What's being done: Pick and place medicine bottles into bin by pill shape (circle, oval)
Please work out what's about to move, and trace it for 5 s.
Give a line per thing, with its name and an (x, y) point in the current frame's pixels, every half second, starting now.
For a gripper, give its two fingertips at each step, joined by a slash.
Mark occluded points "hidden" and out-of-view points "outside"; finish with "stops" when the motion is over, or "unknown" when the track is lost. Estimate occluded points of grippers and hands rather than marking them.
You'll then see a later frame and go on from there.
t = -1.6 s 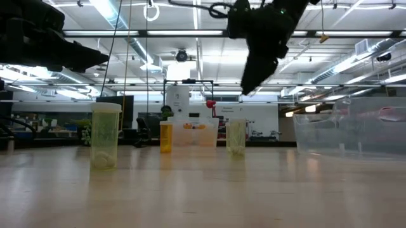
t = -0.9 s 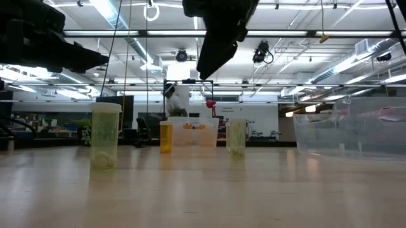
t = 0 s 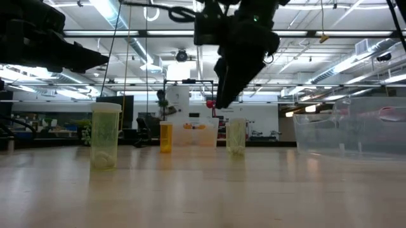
large yellow pill bottle: (237, 137) (237, 137) (237, 137) (237, 137) (237, 137) (238, 137) (241, 131) (245, 127) (269, 119) (298, 110) (327, 101)
robot's right gripper: (224, 106)/(219, 108) (232, 123)/(226, 123) (233, 124)/(228, 124) (233, 125)/(229, 124) (232, 125)/(229, 125) (232, 125)/(229, 125) (235, 120)/(232, 120) (239, 116)/(235, 116) (245, 88)/(243, 90) (273, 59)/(271, 62) (320, 82)/(316, 84)

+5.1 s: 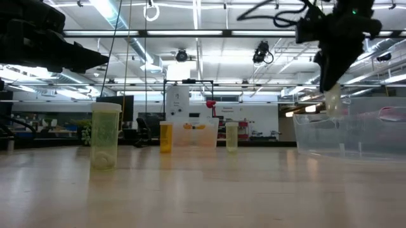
large yellow pill bottle: (332, 99) (339, 112) (345, 125) (347, 128) (336, 126) (321, 124) (325, 128) (330, 133) (335, 136) (341, 136) (347, 135)
robot's right gripper: (326, 91)/(323, 93) (341, 117)/(337, 118) (336, 119)/(334, 119) (337, 119)/(334, 119) (331, 117)/(329, 118) (310, 117)/(310, 119) (310, 124)/(310, 124) (312, 124)/(312, 124) (326, 127)/(325, 127) (329, 122)/(328, 122) (335, 123)/(335, 123)

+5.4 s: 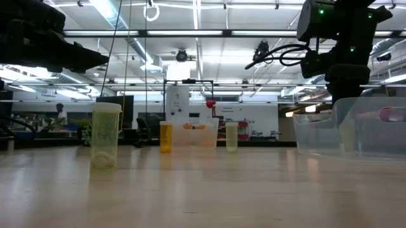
robot's right gripper: (336, 124)/(336, 123) (336, 124)/(337, 123) (322, 115)/(324, 116) (291, 87)/(293, 91) (268, 72)/(271, 78) (267, 71)/(270, 78) (265, 76)/(268, 83) (263, 74)/(266, 82) (260, 64)/(262, 73) (253, 49)/(256, 60) (226, 50)/(228, 60)

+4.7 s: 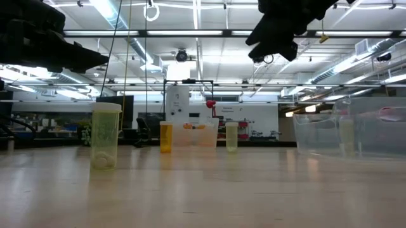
small yellow pill bottle: (232, 137) (232, 137) (232, 137) (232, 137) (232, 137) (232, 137) (232, 137) (232, 137) (234, 137) (240, 130) (254, 108)
robot's right gripper: (248, 45)/(250, 57) (212, 52)/(214, 61) (187, 41)/(190, 51) (189, 72)/(192, 77) (203, 118)/(204, 116) (215, 127)/(215, 126) (224, 135)/(223, 133) (227, 138)/(226, 136) (229, 138)/(229, 137) (237, 134)/(237, 134) (250, 104)/(250, 106)

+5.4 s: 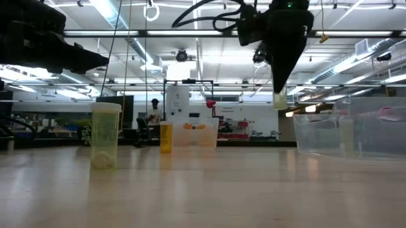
small yellow pill bottle: (280, 94) (317, 92) (324, 122) (320, 132) (319, 137) stops
robot's right gripper: (277, 92)/(277, 94) (313, 91)/(314, 93) (321, 121)/(322, 121) (312, 127)/(313, 127) (315, 131)/(316, 132) (315, 131)/(316, 132) (306, 121)/(307, 122) (275, 97)/(278, 100) (236, 103)/(239, 107) (181, 98)/(183, 100) (159, 97)/(163, 99)

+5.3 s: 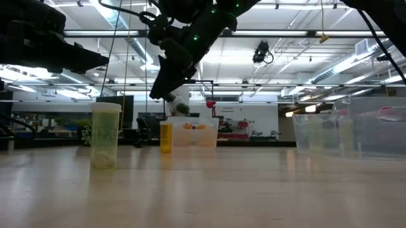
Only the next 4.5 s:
orange pill bottle: (166, 137) (166, 137) (166, 137) (176, 124) (186, 111) (214, 86) (267, 76) (298, 97) (329, 118) (347, 131)
robot's right gripper: (153, 95)/(157, 97) (157, 119)/(160, 119) (160, 125)/(163, 124) (163, 126)/(165, 126) (176, 109)/(178, 110) (207, 74)/(208, 78) (267, 60)/(268, 66) (312, 77)/(312, 82) (333, 104)/(333, 107) (339, 119)/(338, 122)

